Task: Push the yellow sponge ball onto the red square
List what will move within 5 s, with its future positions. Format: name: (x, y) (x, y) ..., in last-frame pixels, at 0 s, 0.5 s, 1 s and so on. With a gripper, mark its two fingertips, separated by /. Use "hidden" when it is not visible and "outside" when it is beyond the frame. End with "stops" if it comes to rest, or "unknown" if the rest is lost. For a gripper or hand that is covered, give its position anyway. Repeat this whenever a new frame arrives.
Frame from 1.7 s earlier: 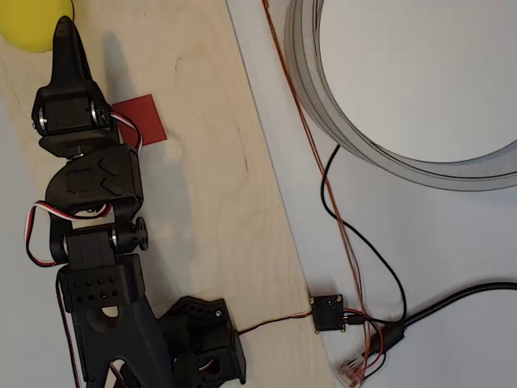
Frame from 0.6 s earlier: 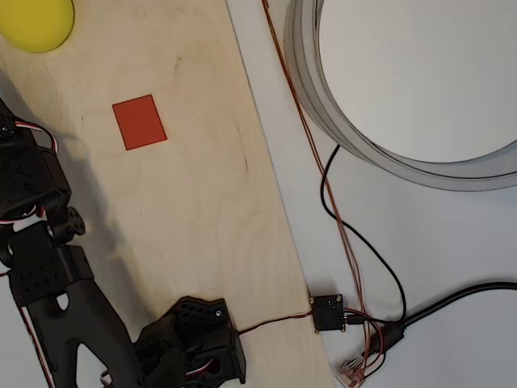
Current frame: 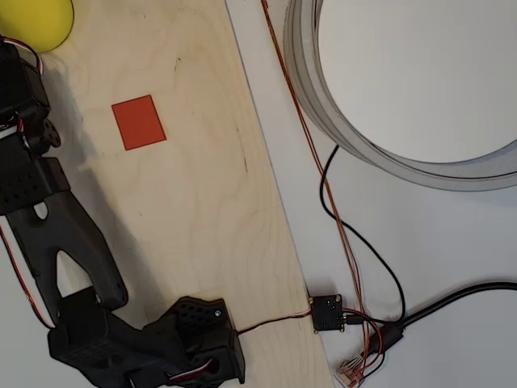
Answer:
yellow sponge ball: (35, 14) (36, 16) (40, 26) (47, 49) (53, 64) (72, 88) (86, 103) stops
gripper: outside outside (36, 28)/(35, 18) (72, 86)/(73, 80) (57, 88)/(57, 82) (40, 82)/(39, 74) (27, 47)/(24, 35) (8, 19)/(1, 1) (22, 14)/outside (22, 2)/outside (33, 6)/outside

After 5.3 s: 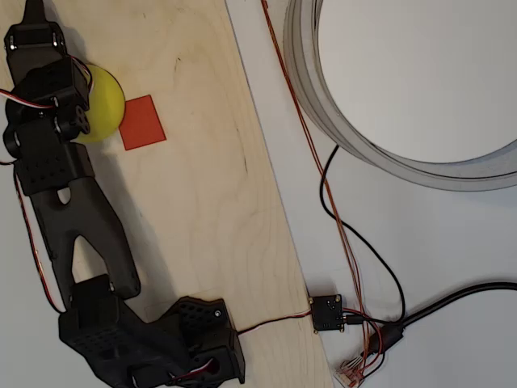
yellow sponge ball: (86, 103) (86, 103) (88, 105) (96, 124) (98, 132) (99, 137) stops
gripper: (39, 12)/outside (50, 45)/(48, 32) (58, 63)/(57, 51) (71, 87)/(70, 75) (72, 91)/(71, 80) (70, 91)/(68, 80) (27, 101)/(23, 91) (26, 132)/(23, 122) (43, 129)/(40, 120) (55, 130)/(53, 121) (55, 141)/(52, 132)

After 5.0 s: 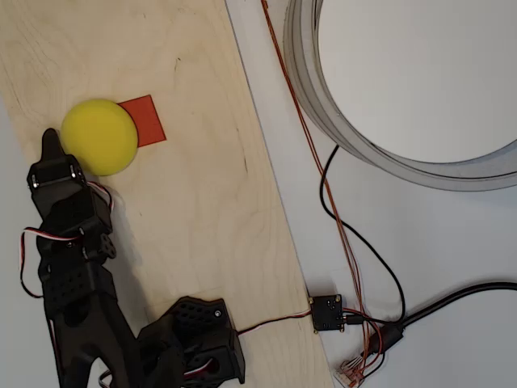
yellow sponge ball: (99, 137) (110, 132) (119, 126) (123, 124) (127, 122) (129, 121) (132, 119) stops
gripper: (55, 141)/(52, 132) (69, 140)/(66, 132) (77, 136)/(74, 128) (83, 132)/(80, 124) (90, 130)/(87, 122) (92, 131)/(89, 124) (97, 131)/(94, 123) (97, 134)/(95, 126) (85, 137)/(82, 130) (63, 115)/(60, 109) (67, 96)/(62, 91)

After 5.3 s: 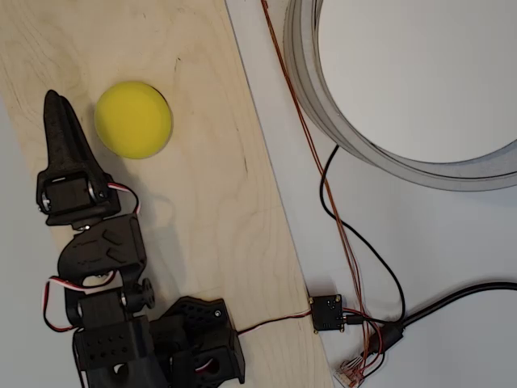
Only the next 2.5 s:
gripper: (62, 93)/(58, 90) (77, 90)/(61, 80) (81, 89)/(81, 89) (71, 95)/(48, 89) (75, 94)/(75, 94) (68, 95)/(44, 95)

